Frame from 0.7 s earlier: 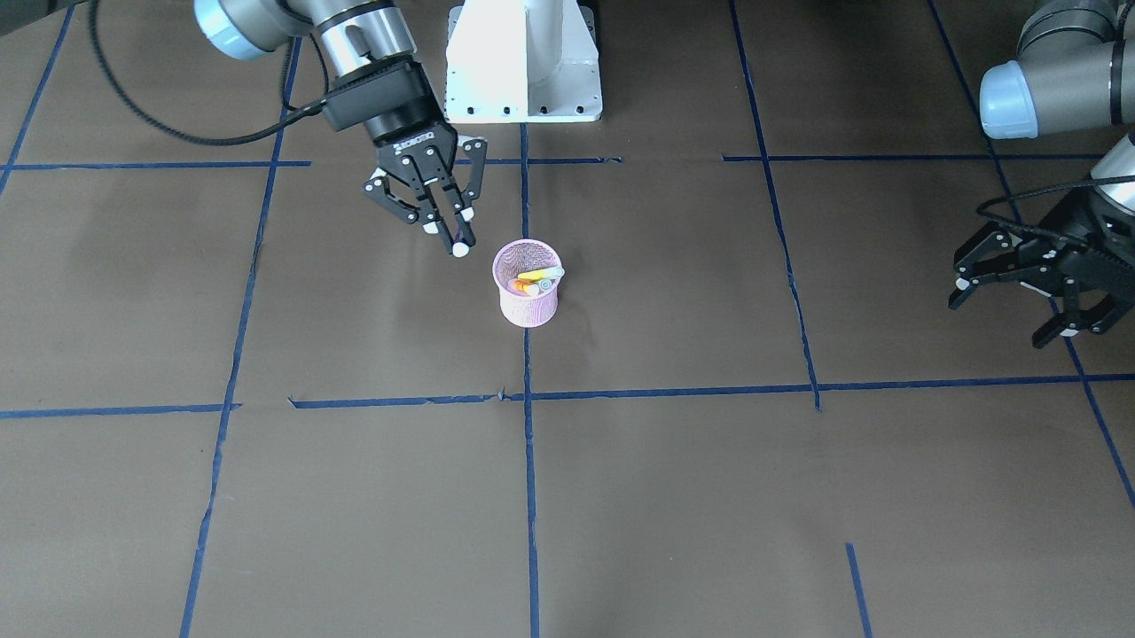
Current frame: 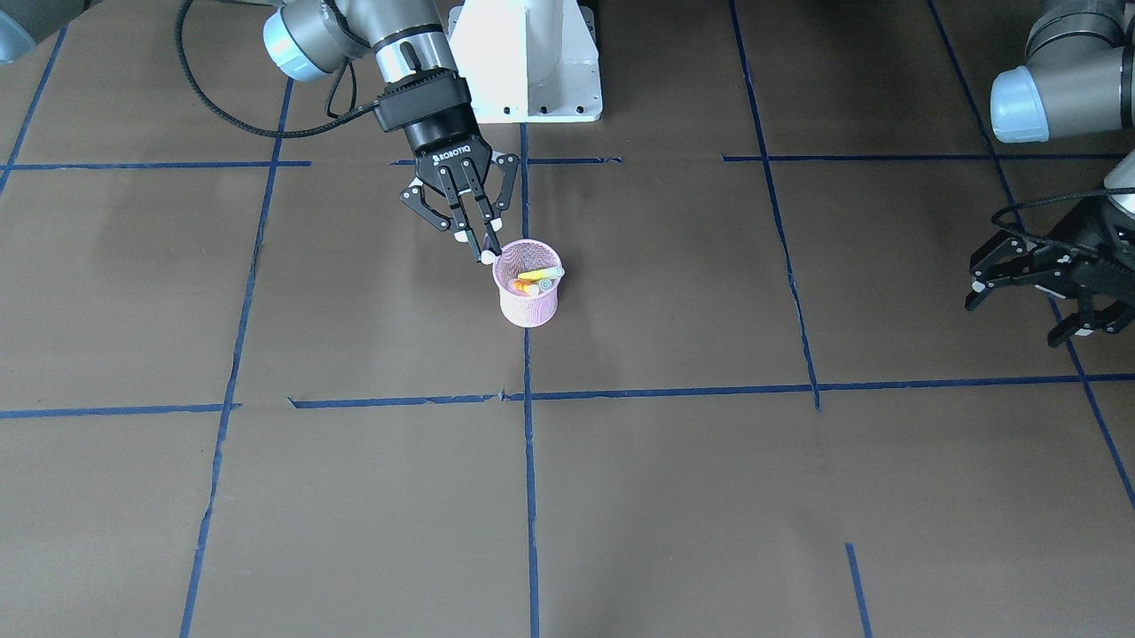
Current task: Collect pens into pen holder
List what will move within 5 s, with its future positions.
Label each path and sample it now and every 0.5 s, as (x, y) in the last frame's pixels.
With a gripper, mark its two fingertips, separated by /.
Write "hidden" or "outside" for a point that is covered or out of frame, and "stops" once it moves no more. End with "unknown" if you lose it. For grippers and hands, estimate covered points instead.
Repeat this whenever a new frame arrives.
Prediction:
purple pen: (482, 241) (500, 260) (513, 274) (516, 279) (518, 284) (520, 287) stops
robot's left gripper: (1049, 340)/(973, 308) (1053, 338)/(978, 306) (1052, 338)/(977, 306) (1051, 338)/(976, 307) (1090, 334)/(1012, 308) outside/(1127, 305) outside outside outside stops
robot's right gripper: (515, 268)/(501, 272) (527, 286)/(512, 290) (528, 295)/(514, 300) (543, 278)/(508, 291) (537, 259)/(466, 287) (344, 293)/(263, 303) (91, 302)/outside outside outside outside outside

